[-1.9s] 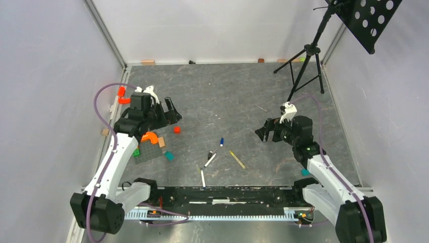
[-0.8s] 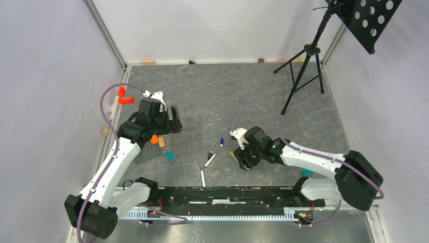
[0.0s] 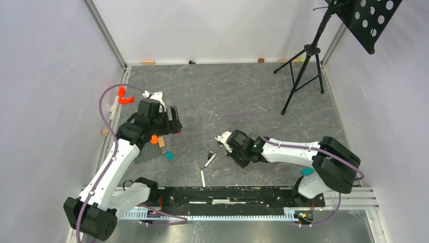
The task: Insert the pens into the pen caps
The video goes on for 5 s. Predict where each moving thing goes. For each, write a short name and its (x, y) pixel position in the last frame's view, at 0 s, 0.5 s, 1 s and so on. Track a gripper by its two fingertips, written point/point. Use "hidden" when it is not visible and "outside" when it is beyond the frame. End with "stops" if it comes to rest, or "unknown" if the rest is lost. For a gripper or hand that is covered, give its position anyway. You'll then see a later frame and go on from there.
yellow pen: hidden (229, 151) (224, 137) (219, 130) (214, 128) (210, 126) (206, 125) stops
robot's left gripper: (163, 128)/(181, 126) (166, 126)/(183, 124) (186, 119)/(197, 121) (201, 118)/(206, 126) (208, 117)/(212, 123) (211, 120)/(213, 122) (210, 118)/(210, 118) (207, 117)/(207, 117) stops
robot's right gripper: (239, 163)/(239, 163) (238, 158)/(238, 158) (228, 142)/(228, 142) (222, 135)/(222, 135) (215, 134)/(215, 134) (212, 135)/(212, 135) (206, 137)/(213, 128) (203, 139)/(206, 132) (202, 139)/(205, 133) (200, 136)/(204, 126) (201, 134)/(203, 129)

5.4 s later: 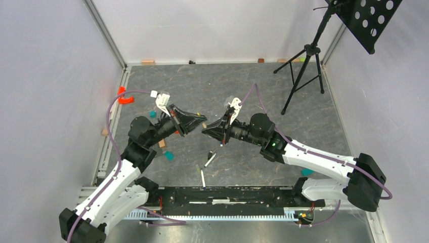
yellow pen: (203, 124) (216, 124) (237, 124) (248, 127) (249, 132) (250, 133) (250, 133) (247, 134) (239, 138) (230, 148) (221, 151)
clear pen cap: (198, 167) (198, 167) (198, 167) hidden hidden hidden hidden hidden hidden (209, 134) (210, 133)
robot's left gripper: (205, 116)/(205, 116) (184, 115)/(196, 113) (177, 149)/(192, 143) (187, 162)/(199, 159) (192, 165)/(200, 162) (194, 166)/(200, 164) (199, 163)/(199, 163) (201, 156)/(201, 156) (202, 138)/(202, 138) (205, 127)/(205, 127) (208, 128)/(208, 128)
robot's right gripper: (203, 129)/(203, 129) (217, 130)/(217, 130) (245, 128)/(245, 128) (250, 134)/(250, 134) (251, 137)/(251, 137) (252, 138)/(252, 138) (252, 138)/(252, 138) (250, 139)/(250, 139) (240, 145)/(240, 145) (230, 156)/(230, 156) (220, 158)/(220, 158)

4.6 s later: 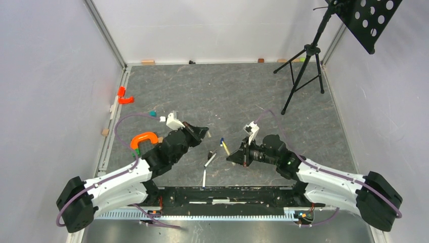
yellow pen: (227, 151) (219, 151) (215, 146) (215, 146) (216, 146) (216, 146) (216, 145) (215, 144) (214, 143) stops
robot's right gripper: (227, 158)/(227, 158) (219, 158)/(219, 158) (215, 153)/(215, 153) (217, 153)/(217, 153) (217, 154)/(217, 154) (217, 153)/(217, 153) (217, 152)/(217, 152) (217, 152)/(217, 152) (216, 150)/(216, 150) stops

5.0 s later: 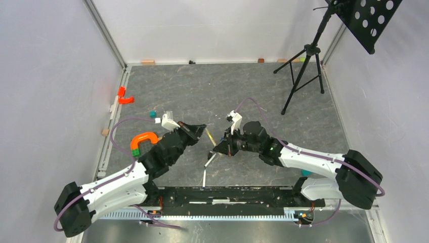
yellow pen: (213, 141) (211, 138) (211, 133) (213, 130) (213, 125) (218, 122) (220, 125) (221, 128) (223, 129) (224, 136) (230, 138)
clear pen cap: (206, 130) (206, 128) (206, 123) (210, 120) (208, 114) (214, 111) (216, 115) (217, 119) (218, 120) (220, 125) (225, 126)
robot's left gripper: (204, 125)/(204, 125) (205, 124)/(205, 124) (205, 120)/(205, 120) (209, 115)/(209, 115) (217, 124)/(222, 127) (208, 124)/(215, 131) (214, 119)/(222, 123) (218, 117)/(222, 118) (221, 117)/(221, 117) (223, 124)/(223, 124) (224, 130)/(225, 137)
robot's right gripper: (214, 148)/(214, 148) (212, 143)/(212, 143) (211, 138)/(211, 138) (211, 134)/(211, 134) (211, 130)/(211, 130) (216, 126)/(216, 126) (220, 131)/(220, 131) (221, 134)/(221, 134) (221, 134)/(221, 134) (221, 139)/(221, 139) (227, 145)/(227, 145)

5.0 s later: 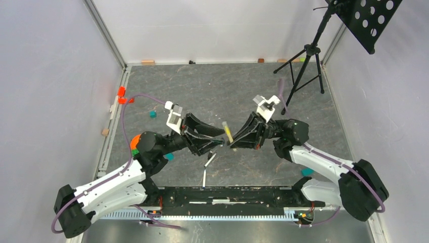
yellow pen: (230, 138) (232, 123) (245, 120) hidden hidden hidden (265, 142) hidden (265, 142) (265, 142) hidden
clear pen cap: (225, 126) (229, 112) (241, 110) hidden hidden hidden hidden hidden hidden hidden hidden
robot's left gripper: (224, 130)/(225, 140) (208, 127)/(215, 142) (170, 113)/(189, 118) (169, 114)/(190, 120) (167, 116)/(188, 122) (168, 116)/(189, 122) (175, 119)/(195, 126) (168, 117)/(189, 122) stops
robot's right gripper: (228, 143)/(228, 143) (230, 127)/(230, 127) (246, 122)/(246, 122) (256, 127)/(256, 127) (263, 144)/(264, 144) (260, 144)/(269, 141) (249, 134)/(262, 130) (222, 134)/(233, 131) (216, 141)/(225, 139) (220, 143)/(227, 142) (222, 143)/(223, 143)

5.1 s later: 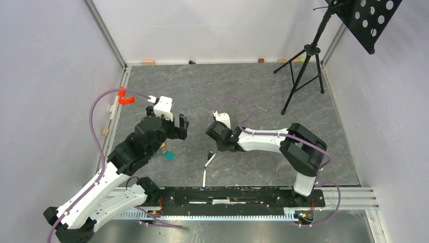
blue pen cap: hidden (224, 138) (227, 138) (223, 146) (222, 148) (221, 150) hidden (227, 144) (230, 142) (232, 146) (232, 147)
robot's left gripper: (167, 116)/(188, 121) (185, 119)/(201, 129) (197, 123)/(207, 141) (214, 133)/(214, 149) (220, 142)/(218, 152) (220, 146)/(219, 150) (220, 148)/(220, 148) (224, 142)/(224, 142) (229, 144)/(229, 144) (230, 148)/(230, 148) (231, 149)/(231, 149)
robot's right gripper: (222, 145)/(223, 144) (226, 139)/(227, 139) (230, 142)/(230, 141) (225, 147)/(225, 147) (223, 150)/(224, 149) (222, 152)/(223, 151) (220, 153)/(225, 148) (235, 129)/(247, 117) (240, 149)/(245, 129) (235, 154)/(235, 141) (232, 152)/(232, 146)

